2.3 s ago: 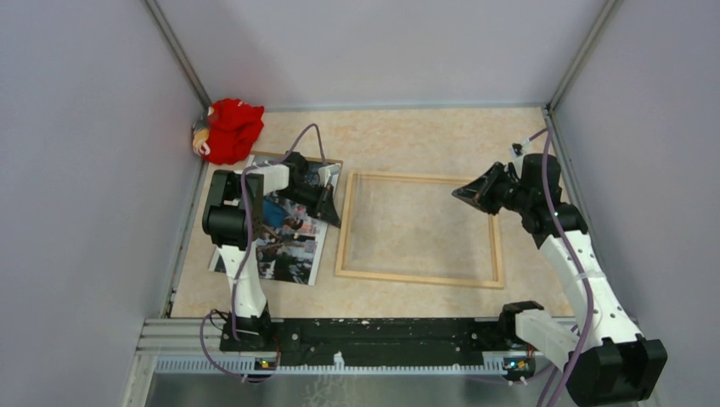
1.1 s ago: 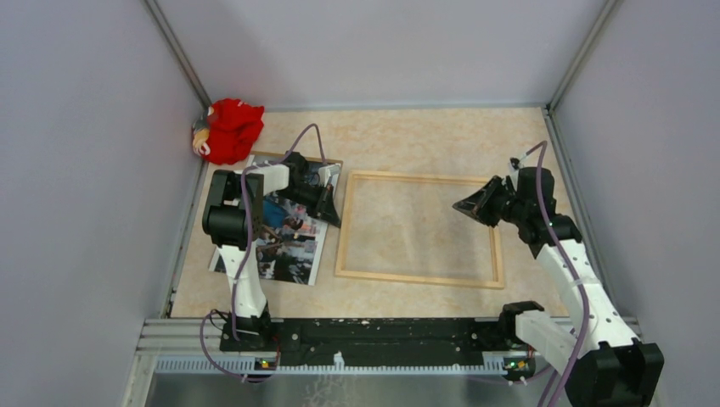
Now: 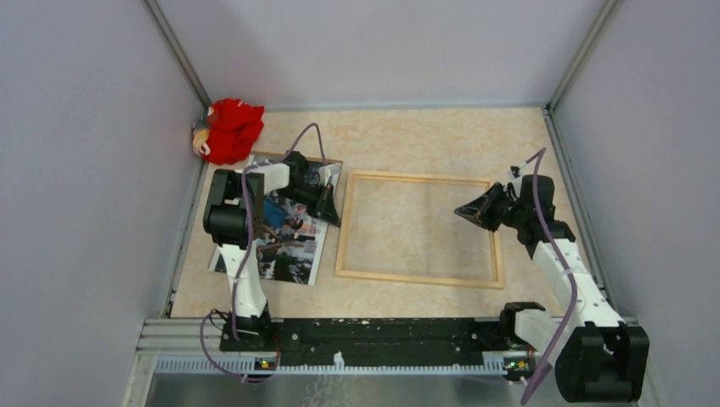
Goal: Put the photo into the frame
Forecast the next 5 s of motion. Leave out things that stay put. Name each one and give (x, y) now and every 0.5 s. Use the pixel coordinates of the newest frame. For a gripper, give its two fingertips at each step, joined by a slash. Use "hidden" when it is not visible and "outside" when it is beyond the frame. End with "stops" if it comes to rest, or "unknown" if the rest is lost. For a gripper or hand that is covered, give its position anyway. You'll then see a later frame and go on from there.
clear plastic sheet: (414, 219) (408, 212) (405, 207) (402, 205) (399, 202) (397, 201) (400, 207) (404, 210) (409, 214) (412, 218) (415, 220)
robot's right gripper: (456, 210)/(456, 210) (448, 192)/(448, 192) (443, 183)/(443, 183) (442, 177)/(442, 177) (432, 174)/(432, 174) (429, 173)/(429, 173) (437, 184)/(437, 184) (441, 184)/(441, 184) (450, 200)/(450, 200) (458, 210)/(458, 210) (465, 210)/(465, 210)

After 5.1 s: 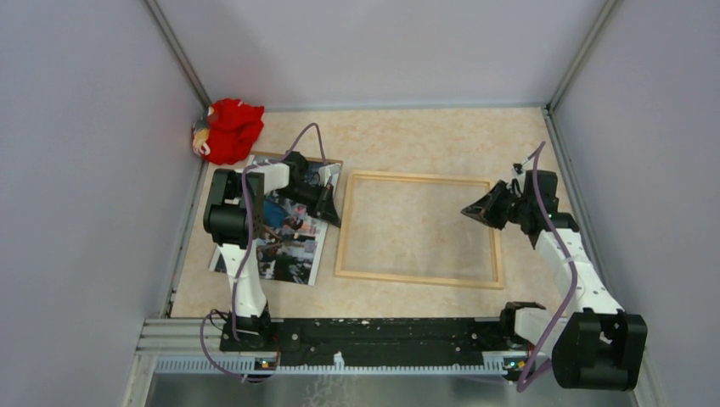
clear plastic sheet: (416, 220) (413, 217) (410, 214) (409, 214) (409, 211) (405, 209) stops
robot's right gripper: (464, 211)/(464, 211) (458, 201)/(458, 201) (451, 195)/(451, 195) (450, 198)/(450, 198) (451, 192)/(451, 192) (444, 190)/(444, 190) (442, 180)/(442, 180) stops

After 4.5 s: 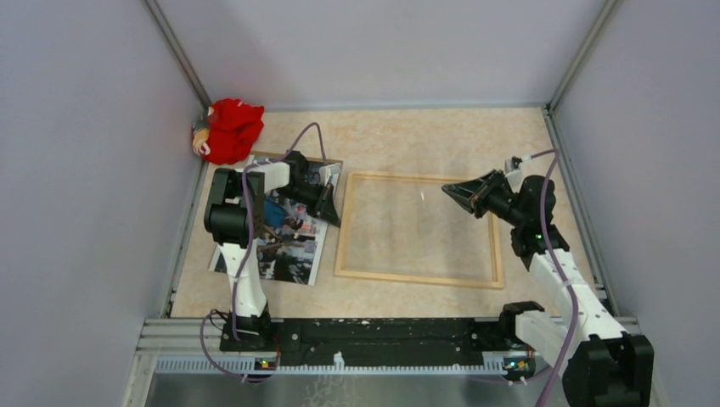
clear plastic sheet: (404, 208) (405, 206) (403, 202) (398, 199) (397, 199) (397, 199) (394, 198) (391, 198) (389, 196) stops
robot's right gripper: (443, 186)/(443, 186) (444, 183)/(444, 183) (442, 176)/(442, 176) (431, 167)/(431, 167) (427, 169)/(427, 169) (433, 169)/(433, 169) (425, 172)/(425, 172) (422, 170)/(422, 170) (421, 160)/(421, 160) (411, 164)/(411, 164) (406, 166)/(406, 166)

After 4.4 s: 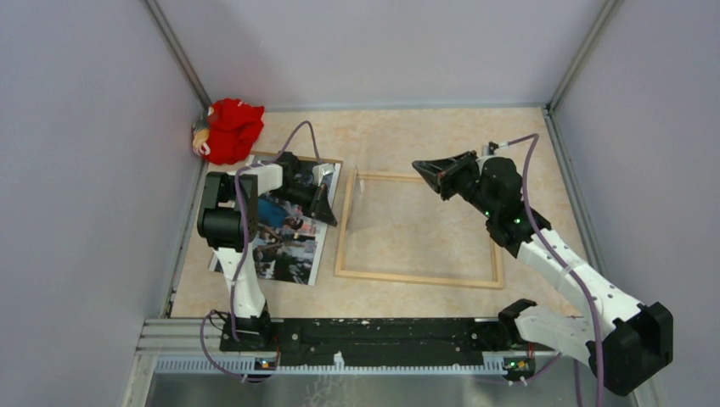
clear plastic sheet: (387, 195) (385, 194) (383, 193) (380, 192) (382, 192) (394, 200) (407, 209) (413, 214) (412, 220) stops
robot's right gripper: (414, 162)/(414, 162) (406, 168)/(406, 168) (405, 161)/(405, 161) (401, 159)/(401, 159) (402, 159)/(402, 159) (418, 162)/(418, 162) (447, 190)/(447, 190) (457, 200)/(457, 200) (454, 212)/(454, 212) (449, 212)/(449, 212) (445, 216)/(445, 216)

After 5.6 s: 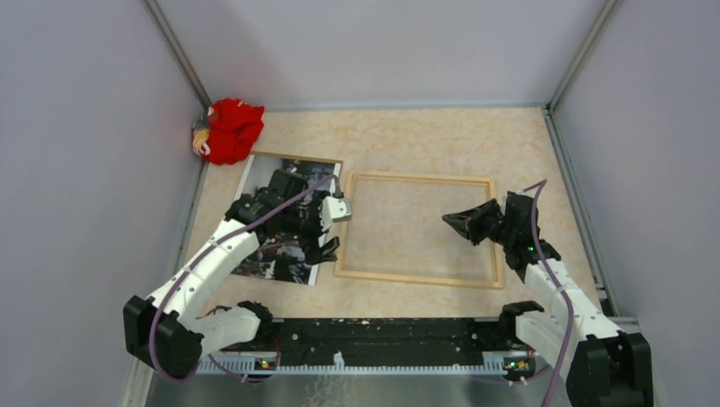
wooden picture frame: (421, 228) (421, 228) (421, 228) (421, 228) (421, 228) (421, 228) (421, 228) (421, 228) (420, 228) (419, 229) (407, 233)
robot's left gripper: (331, 227)/(336, 258) (339, 229)/(348, 260) (341, 238)/(350, 260) (342, 247)/(344, 252) (343, 254)/(344, 256) (338, 238)/(350, 269) (328, 217)/(345, 247) (339, 222)/(348, 256) (345, 225)/(351, 257) (346, 241)/(346, 243) (344, 252)/(344, 252)

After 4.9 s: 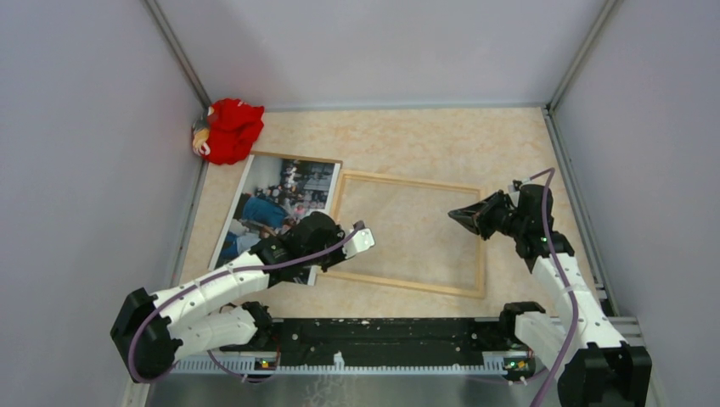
clear plastic sheet: (405, 221) (405, 219) (405, 218) (401, 212) (394, 205) (390, 206) (396, 216) (400, 226) stops
robot's left gripper: (344, 250)/(344, 250) (344, 255)/(346, 259) (336, 216)/(351, 247) (305, 209)/(319, 227) (301, 216)/(309, 228) (304, 220)/(310, 230) (310, 224)/(314, 234) (312, 226)/(316, 235) stops
robot's right gripper: (451, 212)/(451, 212) (454, 208)/(454, 208) (459, 207)/(459, 207) (452, 190)/(452, 190) (436, 181)/(436, 181) (437, 177)/(437, 177) (441, 195)/(441, 195) (449, 222)/(449, 222) (453, 217)/(453, 217) (451, 215)/(451, 215) (450, 209)/(450, 209)

